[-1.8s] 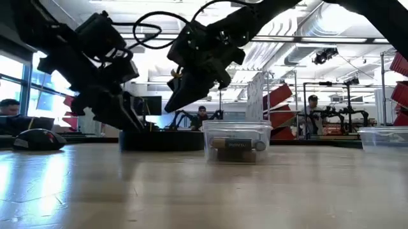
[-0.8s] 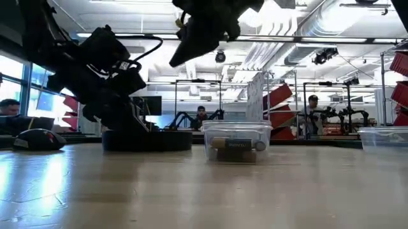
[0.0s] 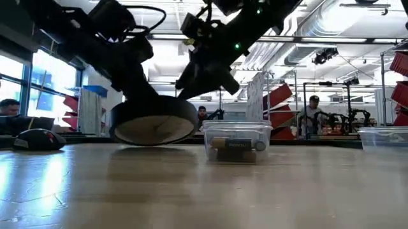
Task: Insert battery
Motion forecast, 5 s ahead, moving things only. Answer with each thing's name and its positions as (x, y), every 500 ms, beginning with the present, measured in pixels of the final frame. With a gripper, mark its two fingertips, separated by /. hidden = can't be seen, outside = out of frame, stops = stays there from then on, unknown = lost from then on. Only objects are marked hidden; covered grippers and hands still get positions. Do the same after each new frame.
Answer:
black round wall clock: (154, 121) (161, 114) (166, 111) (166, 91) (188, 92) (200, 95) (223, 99) (256, 112) (283, 124) stops
left gripper: (152, 107)/(158, 104) (159, 95)/(166, 92) (162, 85)/(168, 81) (150, 55)/(154, 49) (136, 41)/(138, 37) (126, 65)/(128, 62) (123, 73)/(126, 70) (131, 69)/(133, 66) (139, 64)/(141, 60) stops
right gripper: (177, 87)/(180, 99) (172, 88)/(178, 112) (179, 86)/(173, 112) (182, 68)/(170, 87) (192, 75)/(204, 78) (201, 80)/(220, 83) (226, 84)/(245, 91) (263, 96)/(280, 108) (294, 108)/(309, 124) (293, 111)/(308, 125) (292, 114)/(307, 127)

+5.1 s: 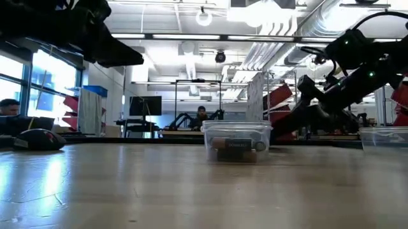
black round wall clock: (282, 126) (279, 125) (282, 126) (283, 127) (280, 129) (272, 134) (266, 137) (260, 141) (265, 141) (269, 141) (294, 141)
left gripper: (142, 64)/(143, 60) (142, 63)/(144, 60) (142, 64)/(143, 60) (142, 64)/(143, 60) (142, 64)/(143, 60) (142, 64)/(143, 60) (145, 60)/(146, 56) (147, 57)/(149, 52) (148, 63)/(150, 58) (150, 69)/(151, 65) (148, 75)/(150, 71)
right gripper: (292, 114)/(306, 127) (286, 111)/(302, 125) (285, 117)/(306, 129) (286, 119)/(307, 132) (287, 117)/(309, 135) (289, 118)/(312, 135) (271, 110)/(293, 124) (254, 102)/(274, 113) (235, 114)/(258, 122) (215, 126)/(242, 131) (230, 134)/(258, 136)

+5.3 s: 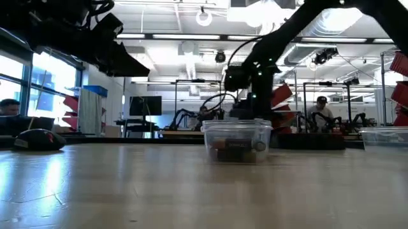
black round wall clock: (307, 141) (319, 141) stops
clear plastic tub of batteries: (237, 141) (237, 141) (237, 141) (237, 141) (231, 141) (206, 140) (182, 139) stops
left gripper: (148, 76)/(150, 72) (150, 67)/(152, 62) (137, 61)/(139, 56) (124, 55)/(127, 51) (91, 72)/(95, 69) (42, 105)/(49, 104) (23, 113)/(42, 114) (25, 122)/(51, 120) (28, 126)/(54, 124) (30, 129)/(56, 128) (32, 130)/(56, 129)
right gripper: (241, 135)/(268, 136) (258, 120)/(275, 122) (269, 131)/(286, 133) (281, 143)/(296, 144) (266, 148)/(284, 148) (217, 138)/(239, 137) (193, 127)/(211, 128) (192, 126)/(208, 126) (192, 125)/(206, 126) stops

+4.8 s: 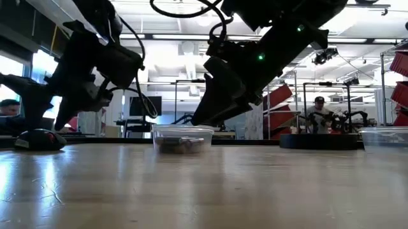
clear plastic tub of batteries: (182, 139) (182, 139) (182, 139) (182, 139) (182, 139) (182, 139) (182, 139) (187, 139) (194, 139) (199, 139) (201, 139)
black computer mouse: (40, 140) (40, 140) (40, 140) (41, 140) (43, 140) (44, 140) (43, 140) (57, 135) (92, 101) (134, 49) (143, 20)
left gripper: (32, 131)/(57, 130) (33, 128)/(54, 127) (35, 126)/(50, 125) (34, 128)/(51, 127) (33, 134)/(57, 133) (31, 140)/(62, 139) (29, 144)/(61, 143) (47, 142)/(68, 140) (84, 105)/(98, 102) (127, 47)/(139, 44) (138, 17)/(148, 13)
right gripper: (191, 123)/(203, 125) (190, 129)/(205, 129) (189, 134)/(206, 133) (188, 137)/(208, 135) (189, 137)/(208, 135) (189, 138)/(209, 136) (190, 139)/(209, 136) (194, 108)/(204, 109) (186, 69)/(194, 76) (168, 39)/(182, 53) (155, 28)/(173, 36)

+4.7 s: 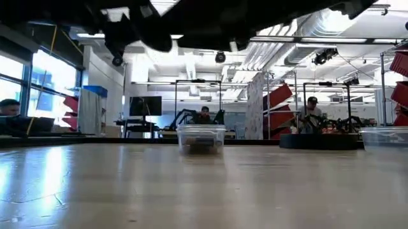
black computer mouse: (150, 29) (138, 15) (140, 15) (147, 18) (162, 26) (175, 40) (186, 74) (196, 107) (205, 135) (200, 140) (190, 141)
left gripper: (144, 24)/(155, 20) (133, 12)/(144, 8) (135, 12)/(145, 7) (139, 15)/(149, 9) (143, 17)/(153, 8) (144, 19)/(153, 7) (135, 18)/(138, 5) (125, 18)/(123, 2) (119, 18)/(113, 1) (124, 21)/(120, 4) (126, 31)/(127, 17)
right gripper: (161, 27)/(178, 43) (151, 28)/(170, 31) (154, 28)/(169, 19) (154, 31)/(170, 20) (159, 35)/(172, 25) (166, 47)/(176, 37) (180, 82)/(190, 73) (194, 117)/(204, 110) (205, 146)/(215, 140) (202, 150)/(211, 144) (201, 145)/(208, 138)

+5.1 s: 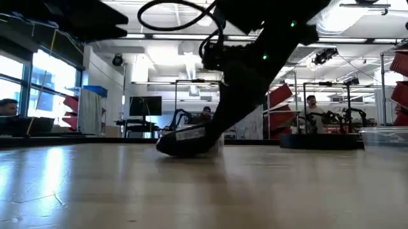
clear plastic tub of batteries: (201, 139) (201, 139) (201, 139) (201, 139) (210, 139) (222, 139) (240, 139) (252, 140) (259, 140) stops
left gripper: (127, 33)/(128, 20) (133, 89)/(140, 84) (152, 116)/(156, 112) (159, 130)/(164, 127) (180, 137)/(185, 132) (198, 134)/(204, 130) (210, 133)/(216, 128) (214, 133)/(221, 129) (218, 132)/(225, 127) stops
right gripper: (201, 144)/(208, 137) (191, 109)/(207, 113) (189, 126)/(199, 125) (197, 126)/(205, 126) (203, 127)/(211, 127) (221, 125)/(235, 129) (222, 129)/(238, 135) (244, 126)/(256, 130) (255, 128)/(266, 131) (251, 135)/(264, 138) (252, 135)/(264, 138)

